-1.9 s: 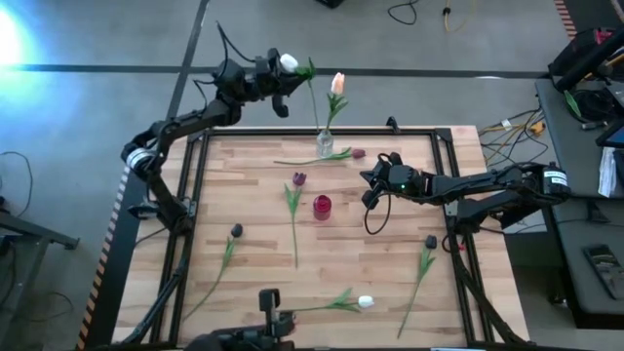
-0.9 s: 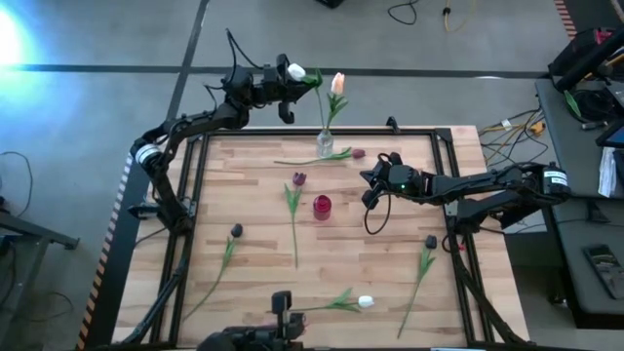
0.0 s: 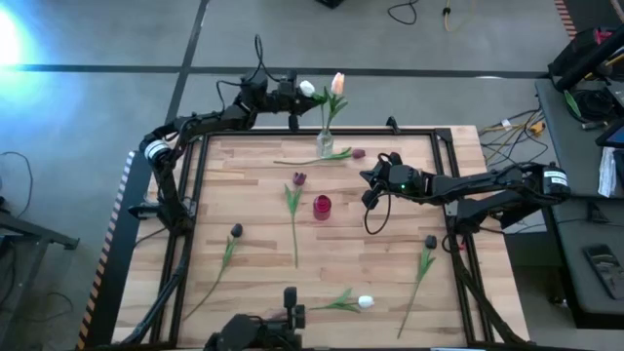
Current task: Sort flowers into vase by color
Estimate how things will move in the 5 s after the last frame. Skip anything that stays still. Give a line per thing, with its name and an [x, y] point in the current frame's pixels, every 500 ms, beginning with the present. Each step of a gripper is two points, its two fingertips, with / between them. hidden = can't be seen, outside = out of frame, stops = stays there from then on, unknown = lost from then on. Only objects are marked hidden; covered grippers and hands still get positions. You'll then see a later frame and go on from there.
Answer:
robot's left gripper: [322, 99]/[322, 101] [320, 107]/[320, 114] [313, 112]/[314, 122] [303, 122]/[304, 132] [295, 158]/[294, 168] [295, 214]/[294, 222] [292, 262]/[291, 265] [312, 302]/[312, 302] [334, 307]/[333, 317] [333, 300]/[333, 310] [331, 304]/[331, 305]
robot's right gripper: [360, 173]/[360, 173] [360, 173]/[360, 173] [360, 173]/[360, 173] [360, 173]/[360, 173] [360, 173]/[360, 173] [360, 174]/[360, 174] [357, 179]/[358, 179] [358, 183]/[358, 183] [359, 188]/[359, 188] [358, 195]/[358, 195] [358, 196]/[358, 196]

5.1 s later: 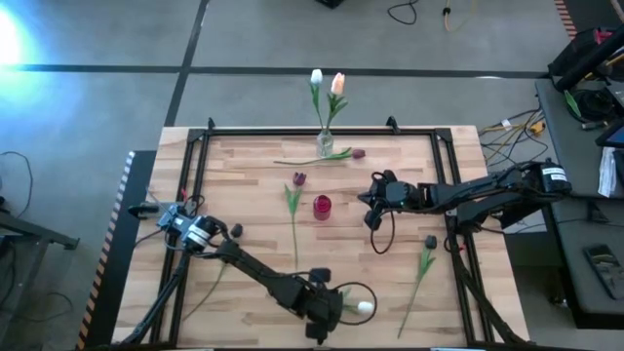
white tulip: [336, 307] [330, 286] [304, 229] [305, 169] [308, 115] [320, 103] [321, 99] [322, 109] [318, 126] stops
robot's left gripper: [331, 302]/[331, 303] [326, 284]/[326, 284] [305, 233]/[305, 233] [299, 173]/[299, 173] [312, 118]/[312, 118] [324, 103]/[324, 103] [325, 99]/[325, 99] [325, 108]/[325, 109] [324, 115]/[324, 121] [314, 116]/[313, 125] [293, 136]/[293, 144]
robot's right gripper: [358, 197]/[358, 197] [357, 200]/[357, 200] [355, 199]/[355, 199] [352, 198]/[352, 198] [351, 191]/[351, 191] stops

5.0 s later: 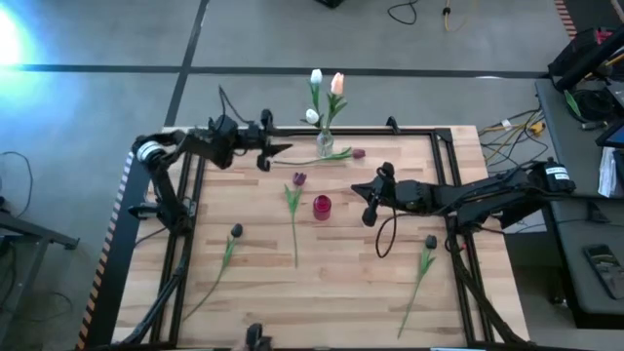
black tulip: [422, 270] [422, 270] [422, 270] [422, 270] [422, 270] [424, 272] [394, 241] [364, 210] [337, 178] [331, 170] [330, 177]
robot's left gripper: [293, 136]/[293, 144] [269, 161]/[269, 161] [265, 166]/[265, 166] [267, 164]/[267, 164] [268, 166]/[268, 166] stops
robot's right gripper: [351, 187]/[351, 187] [372, 205]/[372, 205] [387, 235]/[393, 233] [411, 263]/[420, 264] [421, 271]/[430, 273] [419, 276]/[427, 277] [411, 264]/[412, 264] [369, 215]/[369, 215] [338, 187]/[338, 186] [329, 175]/[329, 174] [327, 179]/[328, 178]

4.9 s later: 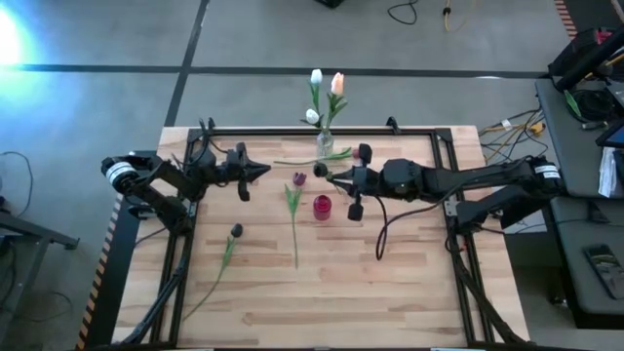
black tulip: [330, 177] [333, 176] [337, 173] [343, 161] [347, 148] [343, 152] [337, 159] [331, 166] [316, 173] stops
robot's right gripper: [328, 178]/[328, 178] [328, 173]/[328, 172] [334, 177]/[334, 177] [339, 168]/[339, 167] [343, 149]/[343, 148] [338, 160]/[338, 159] [337, 163]/[337, 163] [328, 171]/[328, 171] [317, 178]/[320, 170] [316, 181]/[321, 170] [329, 188]/[331, 183]

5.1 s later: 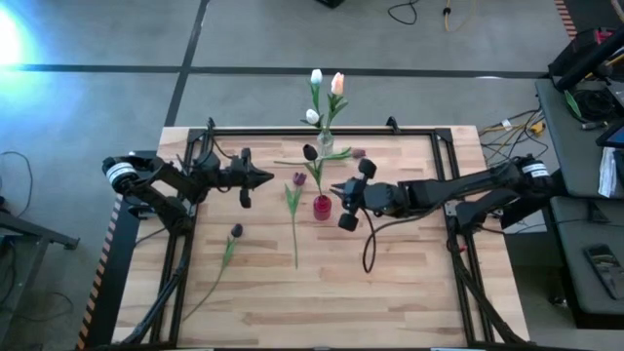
purple tulip: [294, 205] [294, 205] [294, 205] [294, 205] [295, 204] [295, 202] [282, 197] [276, 194] [276, 211] [296, 223] [300, 226]
robot's left gripper: [275, 176]/[275, 176] [278, 185]/[278, 185] [281, 192]/[281, 192] [285, 195]/[285, 196] [291, 191]/[295, 199] [298, 194]/[301, 200] [287, 193]/[287, 193] [279, 192]/[279, 192] [280, 210]/[280, 210] [301, 221]/[301, 221] [306, 225]/[306, 225]
robot's right gripper: [331, 189]/[332, 187] [344, 194]/[344, 194] [351, 201]/[351, 201] [352, 202]/[352, 201] [353, 203]/[353, 202] [354, 201]/[354, 201] [354, 205]/[354, 205] [349, 215]/[349, 214] [321, 228]/[324, 217] [303, 228]/[307, 215] [303, 225]/[305, 220]

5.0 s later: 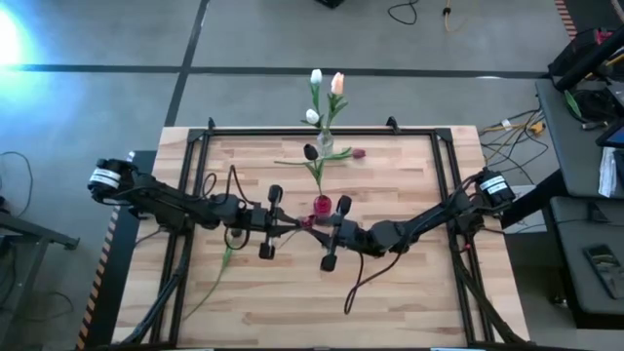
purple tulip: [300, 226] [304, 221] [324, 199] [335, 181] [338, 173] [339, 172] [339, 172] [339, 172] [334, 173] [325, 172] [323, 176]
robot's left gripper: [306, 225]/[305, 225] [305, 223]/[304, 229] [298, 212]/[298, 225] [280, 207]/[280, 220] stops
robot's right gripper: [303, 225]/[305, 221] [307, 219]/[308, 218] [325, 198]/[325, 198] [338, 175]/[339, 175] [340, 170]/[340, 170] [341, 168]/[341, 167] [341, 168]/[341, 167] [341, 169]/[341, 168] [339, 170]/[340, 170] [326, 165]/[326, 165] [320, 171]/[324, 164]

